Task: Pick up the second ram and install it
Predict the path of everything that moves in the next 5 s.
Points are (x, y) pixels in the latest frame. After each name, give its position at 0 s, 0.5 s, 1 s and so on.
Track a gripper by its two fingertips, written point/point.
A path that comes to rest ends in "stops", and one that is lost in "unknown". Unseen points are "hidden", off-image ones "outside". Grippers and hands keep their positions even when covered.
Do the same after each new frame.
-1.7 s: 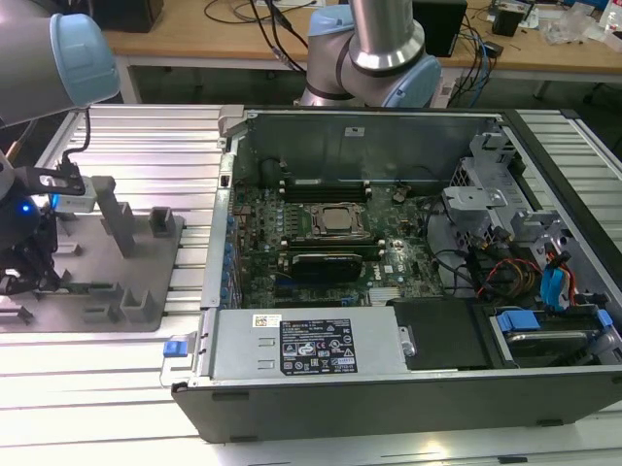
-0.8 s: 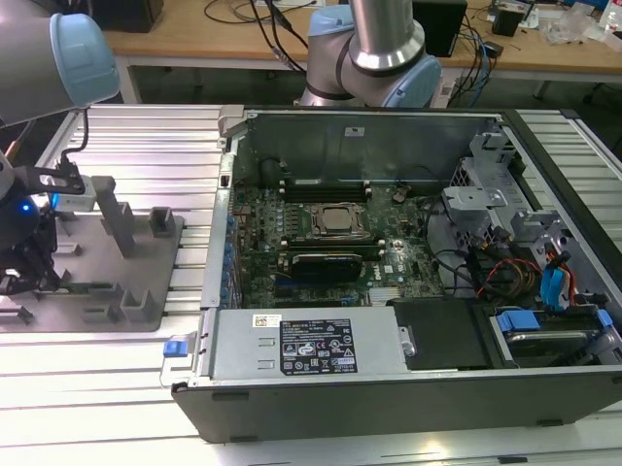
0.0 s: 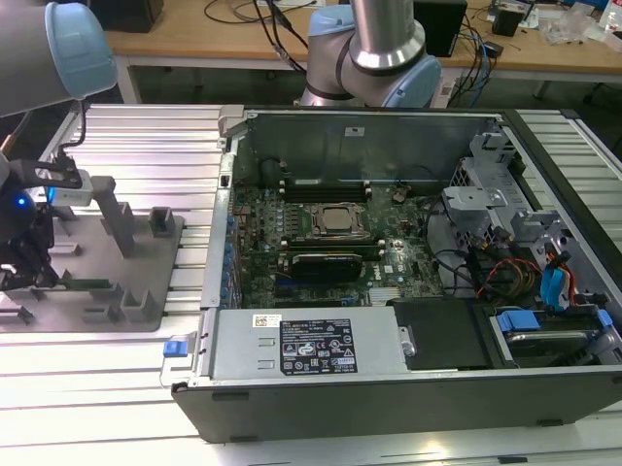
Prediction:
green RAM stick: (57, 284) (50, 275) (42, 265) (34, 255) (26, 245) (20, 235) (14, 224) (8, 214) (2, 204) (0, 193) (0, 180)
gripper: (49, 295)/(49, 295) (43, 288)/(43, 288) (35, 277)/(35, 277) (27, 267)/(27, 267) (19, 257)/(19, 257) (11, 247)/(11, 247) (4, 238)/(4, 238) outside outside outside outside

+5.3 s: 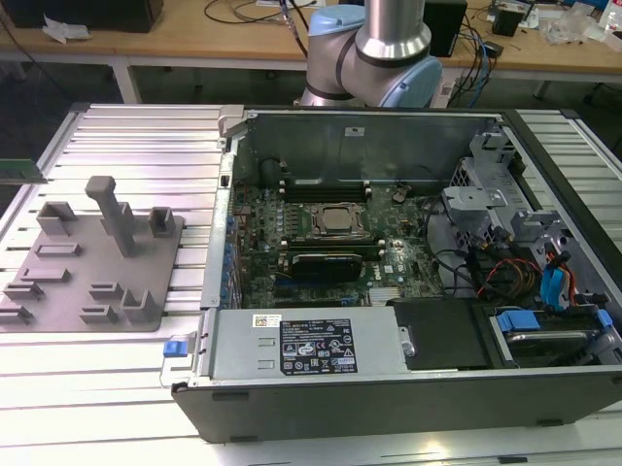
green RAM stick: (0, 172) (0, 158) (0, 150) (0, 149) (0, 149) (11, 150) (39, 151) (75, 152) (114, 152) (153, 154) (190, 156)
gripper: outside outside outside outside outside (11, 166)/(11, 166) (40, 167)/(40, 167) (74, 168)/(74, 168) (112, 169)/(112, 169) (147, 170)/(147, 170) (186, 171)/(186, 171)

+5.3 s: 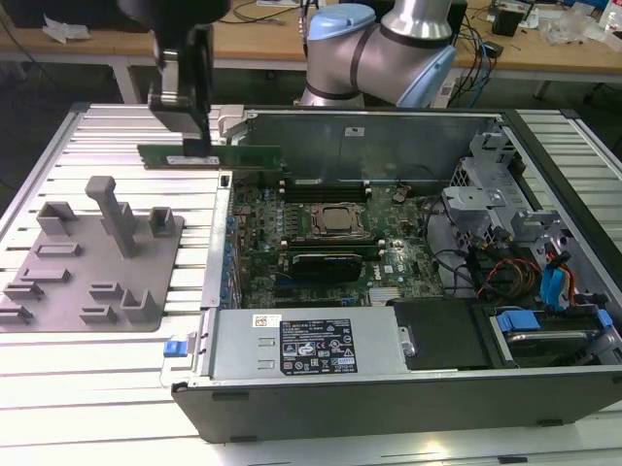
green RAM stick: (211, 157) (238, 161) (271, 164) (317, 168) (343, 173) (357, 181) (354, 185) (353, 187) (353, 188) (352, 195) (351, 199)
gripper: (207, 173)/(207, 173) (232, 175)/(232, 175) (268, 179)/(268, 179) (305, 182)/(305, 182) (333, 185)/(333, 185) (345, 193)/(345, 193) (342, 197)/(342, 197) (341, 199)/(341, 199) (341, 201)/(341, 201) (340, 207)/(340, 207) (339, 211)/(339, 211)

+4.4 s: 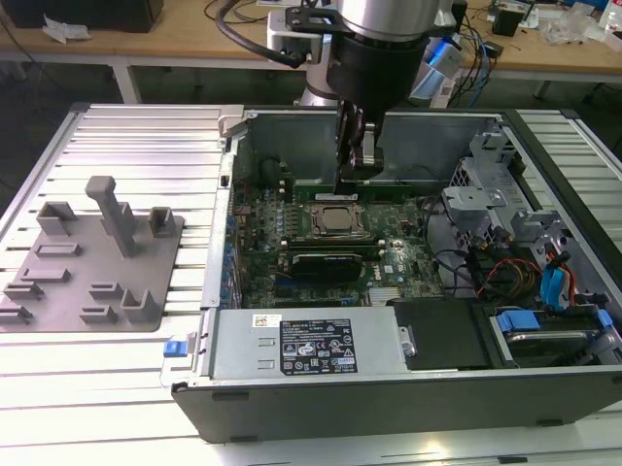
green RAM stick: (352, 194) (351, 198) (350, 199) (348, 197) (346, 200) (345, 202) (344, 201) (344, 201) (344, 202) (343, 203) (343, 207)
gripper: (340, 206)/(340, 206) (339, 210)/(339, 210) (338, 212)/(338, 212) (336, 209)/(336, 209) (335, 211)/(335, 211) (334, 212)/(334, 212) (333, 212)/(333, 212) (333, 212)/(333, 212) (333, 212)/(333, 212) (333, 212)/(333, 212) (332, 217)/(332, 217)

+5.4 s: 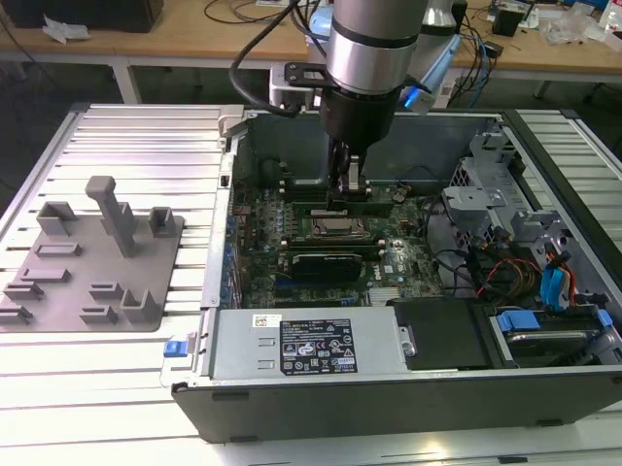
green RAM stick: (342, 211) (341, 214) (341, 216) (340, 218) (339, 220) (338, 224) (337, 228) (337, 231) (336, 233) stops
gripper: (331, 220)/(331, 220) (330, 224)/(330, 224) (330, 226)/(330, 226) (329, 228)/(329, 228) (329, 230)/(329, 230) (327, 235)/(327, 235) (326, 237)/(326, 237) (326, 241)/(326, 241) stops

